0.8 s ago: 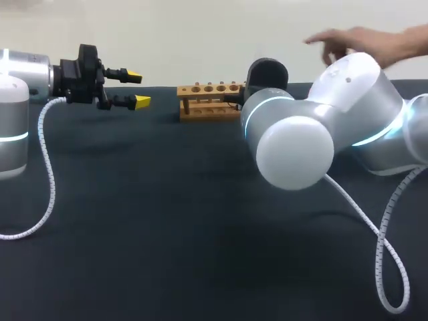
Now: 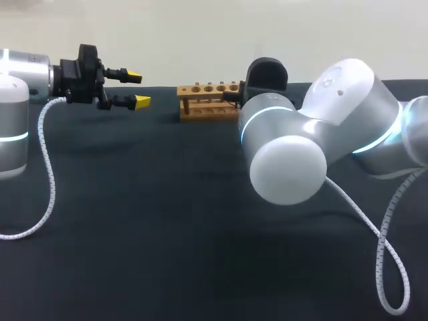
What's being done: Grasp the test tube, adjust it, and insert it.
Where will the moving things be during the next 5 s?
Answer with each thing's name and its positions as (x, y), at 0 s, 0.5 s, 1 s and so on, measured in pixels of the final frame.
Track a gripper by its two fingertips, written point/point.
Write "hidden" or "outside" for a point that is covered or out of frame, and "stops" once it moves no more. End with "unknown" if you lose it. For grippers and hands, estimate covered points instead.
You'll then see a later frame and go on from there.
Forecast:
clear glass test tube: (257, 79) (258, 70) (261, 43) (259, 33) (255, 31) (255, 35) (253, 42) (252, 50) (250, 59) (250, 67) (251, 71)
robot's right gripper: (249, 86)/(258, 87) (251, 80)/(260, 80) (254, 54)/(263, 54) (254, 41)/(263, 42) (249, 42)/(258, 43) (250, 45)/(258, 45) (249, 48)/(257, 49) (246, 56)/(255, 56) (244, 64)/(252, 64) (245, 69)/(253, 69) (243, 69)/(256, 70)

